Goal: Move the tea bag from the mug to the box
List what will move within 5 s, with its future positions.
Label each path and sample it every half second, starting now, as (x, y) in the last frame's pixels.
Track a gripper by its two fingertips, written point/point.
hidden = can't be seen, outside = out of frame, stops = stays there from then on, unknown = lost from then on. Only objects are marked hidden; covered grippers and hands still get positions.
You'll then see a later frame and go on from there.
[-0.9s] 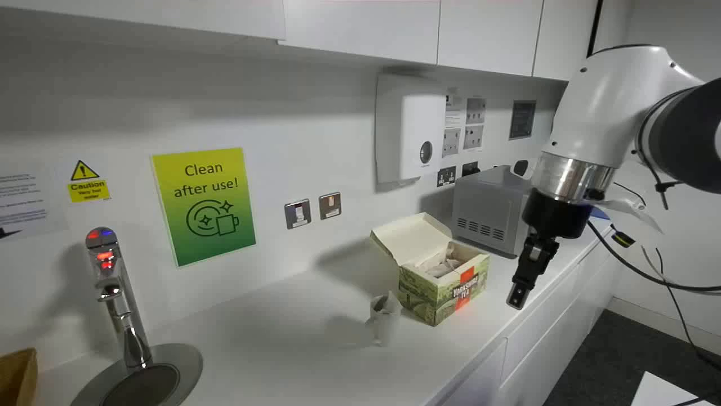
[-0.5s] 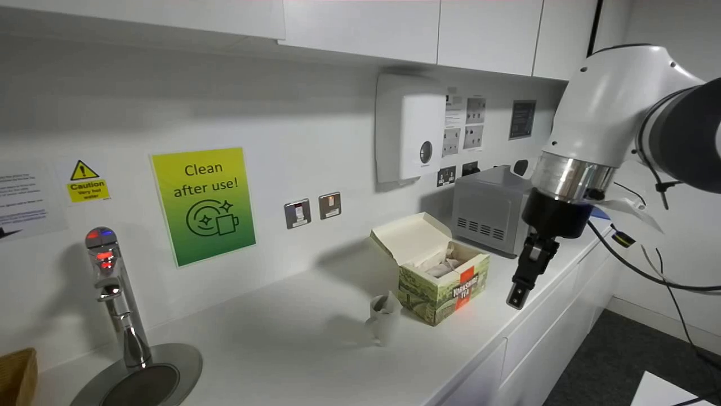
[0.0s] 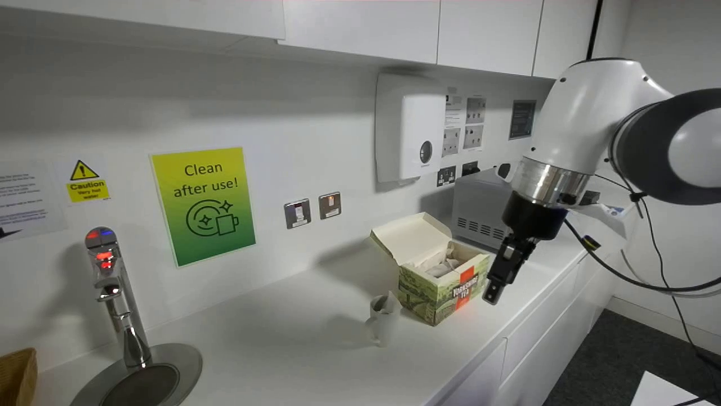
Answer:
gripper: (502, 280)/(487, 299) (440, 275)/(409, 278) (423, 287)/(388, 283) (423, 290)/(388, 286) (425, 293)/(389, 289) (424, 290)/(390, 285) (415, 288)/(381, 281) (408, 293)/(374, 286) (403, 298)/(370, 292) (390, 301)/(375, 298) (383, 299)/(382, 299)

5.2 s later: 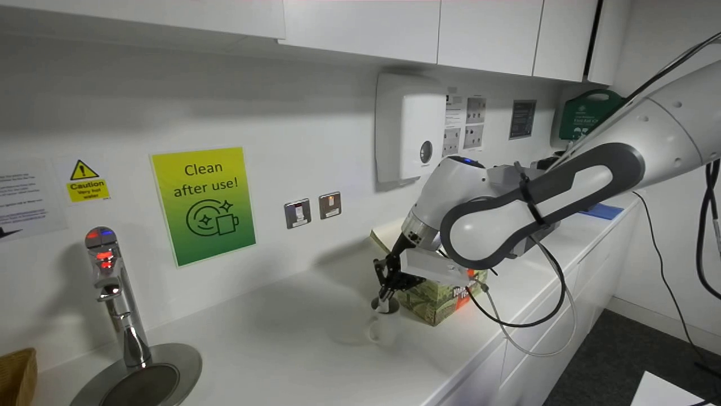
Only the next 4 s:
white tea bag: (384, 304) (375, 291) (399, 251) (435, 218) (445, 211) (444, 232) (442, 254) (443, 259) (441, 261)
gripper: (382, 298)/(382, 298) (372, 285)/(372, 285) (400, 243)/(400, 243) (441, 205)/(441, 205) (447, 203)/(446, 203) (440, 229)/(439, 229) (442, 245)/(442, 245) (445, 251)/(444, 251) (451, 253)/(434, 250)

